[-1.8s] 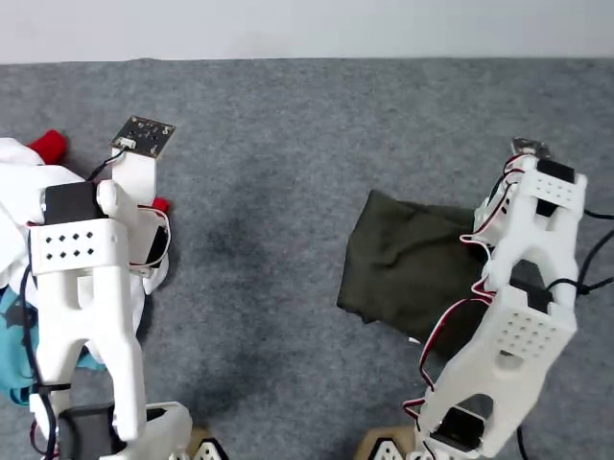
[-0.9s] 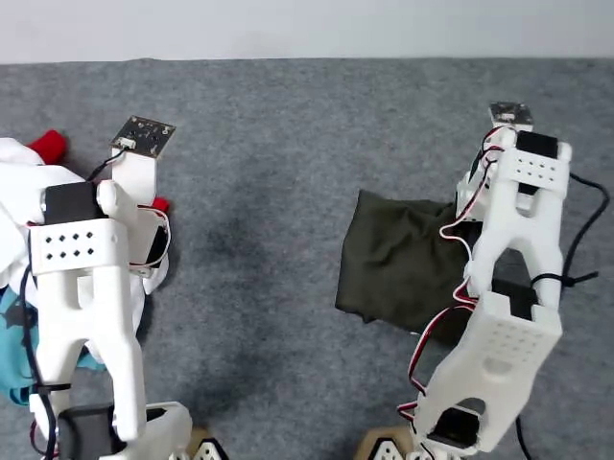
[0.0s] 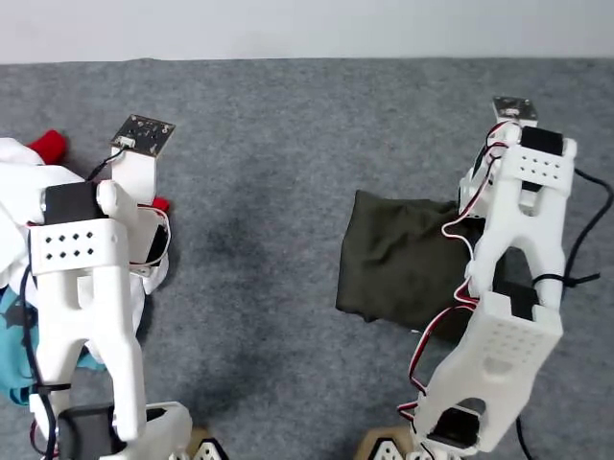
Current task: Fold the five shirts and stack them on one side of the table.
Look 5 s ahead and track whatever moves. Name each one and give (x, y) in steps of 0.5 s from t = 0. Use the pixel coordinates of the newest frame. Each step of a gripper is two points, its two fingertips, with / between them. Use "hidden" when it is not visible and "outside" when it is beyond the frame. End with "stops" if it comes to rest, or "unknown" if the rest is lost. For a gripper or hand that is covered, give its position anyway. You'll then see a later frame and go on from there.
right gripper: (473, 208)/(483, 210) (485, 188)/(494, 190) (480, 199)/(497, 201) (470, 227)/(493, 231) (480, 260)/(503, 265) (473, 237)/(497, 240) (408, 212)/(431, 208) (386, 208)/(406, 202) (400, 203)/(419, 198) (423, 201)/(443, 196) (441, 202)/(463, 197)

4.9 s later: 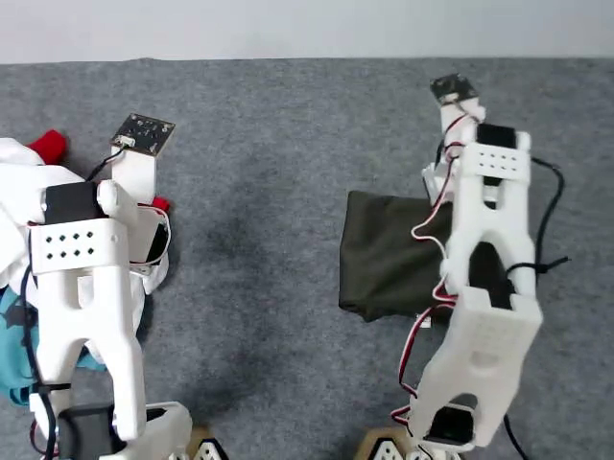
folded dark olive shirt: (420, 258) (420, 258) (420, 258) (420, 258) (420, 258) (423, 257) (456, 224) (467, 214) (474, 206) stops
right gripper: (441, 199)/(462, 195) (441, 210)/(464, 208) (441, 222)/(466, 221) (440, 233)/(468, 235) (429, 254)/(458, 257) (436, 253)/(447, 254) (484, 204)/(494, 201) (482, 193)/(502, 192) (473, 187)/(501, 190) (458, 188)/(483, 205) (461, 193)/(480, 210)

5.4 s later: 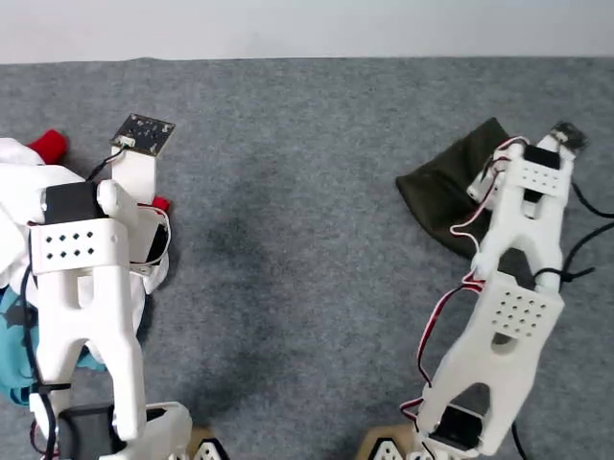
folded dark olive shirt: (489, 199) (530, 225) (570, 251) (579, 256) stops
left gripper: (129, 257)/(150, 261) (129, 257)/(150, 261) (129, 257)/(150, 261) (129, 257)/(150, 261) (129, 257)/(150, 261) (129, 257)/(150, 261) (129, 257)/(150, 261) (119, 257)/(143, 261) (102, 257)/(132, 261) (85, 257)/(121, 261) (56, 252)/(88, 254)
right gripper: (486, 199)/(495, 206) (540, 226)/(548, 233) (594, 253)/(601, 260) (564, 238)/(587, 249) (532, 255)/(556, 266) (514, 260)/(538, 270) (523, 230)/(547, 237) (526, 217)/(549, 221) (515, 223)/(537, 227) (503, 230)/(525, 233) (499, 249)/(519, 251)

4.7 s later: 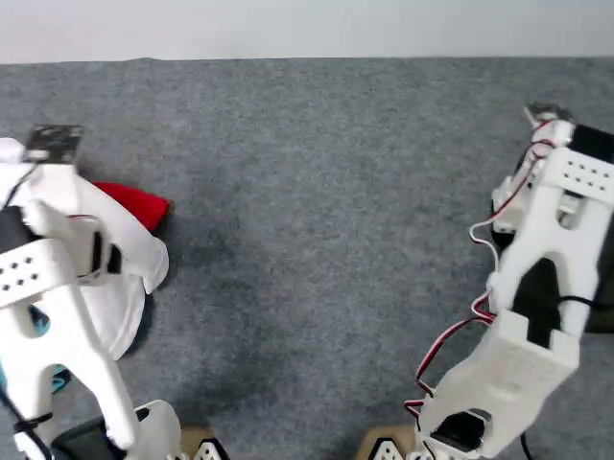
white printed T-shirt: (75, 241) (75, 241) (75, 241) (80, 246) (103, 241) (183, 219) (244, 230) (243, 232) (241, 234) (240, 235) (250, 235)
left gripper: (79, 257)/(117, 261) (40, 248)/(69, 250) (2, 240)/(21, 240) (29, 230)/(40, 231) (100, 200)/(108, 203) (289, 190)/(298, 195) (354, 190)/(366, 200) (299, 193)/(315, 201) (244, 196)/(265, 203) (200, 198)/(224, 204) (201, 210)/(227, 218)
right gripper: (499, 233)/(520, 236) (499, 259)/(518, 262) (499, 286)/(516, 287) (499, 287)/(516, 289) (499, 287)/(516, 289) (499, 288)/(516, 290) (490, 287)/(509, 288) (449, 278)/(472, 278) (409, 270)/(435, 269) (377, 264)/(402, 261) (396, 251)/(404, 249)

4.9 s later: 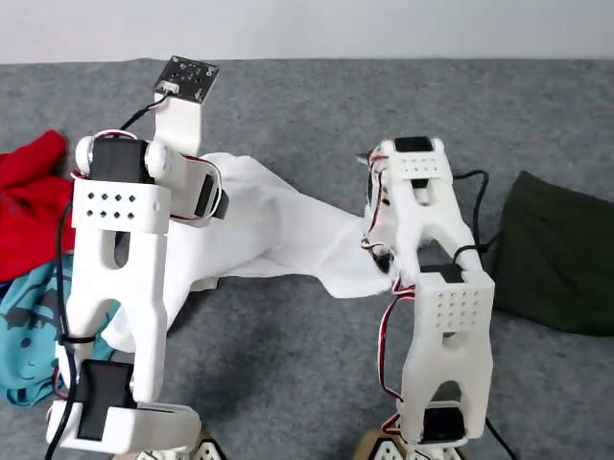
white printed T-shirt: (242, 237) (282, 226) (297, 222) (299, 218) (302, 218) (302, 218) (302, 217) (307, 209) (311, 203) stops
left gripper: (200, 198)/(224, 204) (209, 257)/(238, 275) (225, 303)/(254, 324) (178, 234)/(206, 244) (182, 169)/(208, 180) (208, 215)/(232, 227) (233, 262)/(256, 274) (224, 230)/(248, 241) (222, 200)/(248, 213) (264, 249)/(293, 268) (264, 264)/(292, 285)
right gripper: (383, 265)/(391, 264) (448, 191)/(457, 190) (474, 161)/(483, 160) (474, 161)/(483, 160) (482, 163)/(490, 162) (483, 162)/(492, 161) (484, 161)/(493, 160) (488, 162)/(497, 161) (492, 163)/(501, 162) stops

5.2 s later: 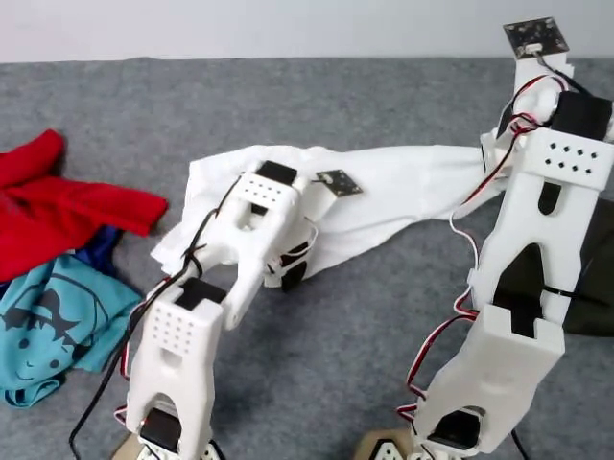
white printed T-shirt: (310, 204) (311, 201) (321, 182) (304, 161) (311, 220) (309, 274) (326, 283) (318, 246) (312, 225) (312, 247) (312, 264)
left gripper: (263, 266)/(290, 287) (274, 262)/(281, 267) (218, 156)/(226, 160) (99, 75)/(109, 78) (29, 124)/(43, 132) (12, 181)/(27, 190) (71, 185)/(82, 194) (112, 133)/(122, 139) (141, 123)/(150, 129) (164, 183)/(172, 189) (170, 229)/(179, 236)
right gripper: (493, 163)/(502, 162) (494, 162)/(503, 161) (514, 132)/(525, 132) (536, 87)/(550, 86) (596, 76)/(611, 78) (602, 162)/(612, 161) (556, 139)/(597, 130) (484, 92)/(503, 92) (439, 69)/(454, 67) (427, 101)/(441, 101) (420, 183)/(434, 179)

